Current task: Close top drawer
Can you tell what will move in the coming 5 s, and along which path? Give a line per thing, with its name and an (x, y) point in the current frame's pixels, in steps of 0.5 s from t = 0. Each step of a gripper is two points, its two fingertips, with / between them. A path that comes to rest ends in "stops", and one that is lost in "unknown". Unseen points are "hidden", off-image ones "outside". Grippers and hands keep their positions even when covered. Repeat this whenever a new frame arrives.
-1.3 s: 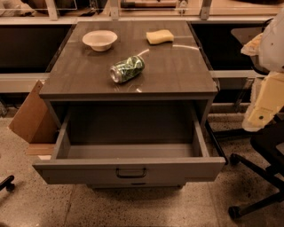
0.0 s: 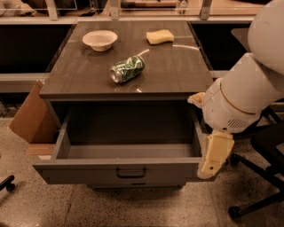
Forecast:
gray top drawer: (130, 146) (130, 146) (130, 146) (130, 146) (130, 146) (130, 146) (130, 146) (130, 146) (130, 145) (130, 142) (131, 138)
robot gripper: (189, 100)/(203, 176) (188, 105)/(203, 180) (181, 117)/(202, 188) (175, 141)/(194, 194) (175, 163)/(185, 190) (176, 180)/(178, 187) (175, 182)/(177, 189) (176, 179)/(178, 186) (177, 174)/(179, 180) (176, 168)/(178, 174) (176, 163)/(179, 169)

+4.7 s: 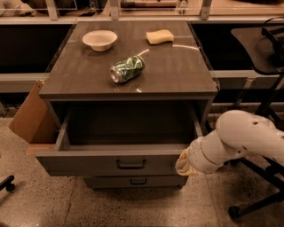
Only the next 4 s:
gray top drawer: (130, 141) (131, 137) (131, 132) (131, 130) (131, 129) (131, 125) (131, 122) stops
robot gripper: (176, 166)/(178, 172) (176, 161)/(179, 167) (177, 156)/(179, 162) (182, 151)/(184, 157) (188, 147)/(189, 152) (188, 141)/(189, 145) (188, 135)/(189, 139) (187, 131)/(188, 135) (185, 128)/(186, 132)

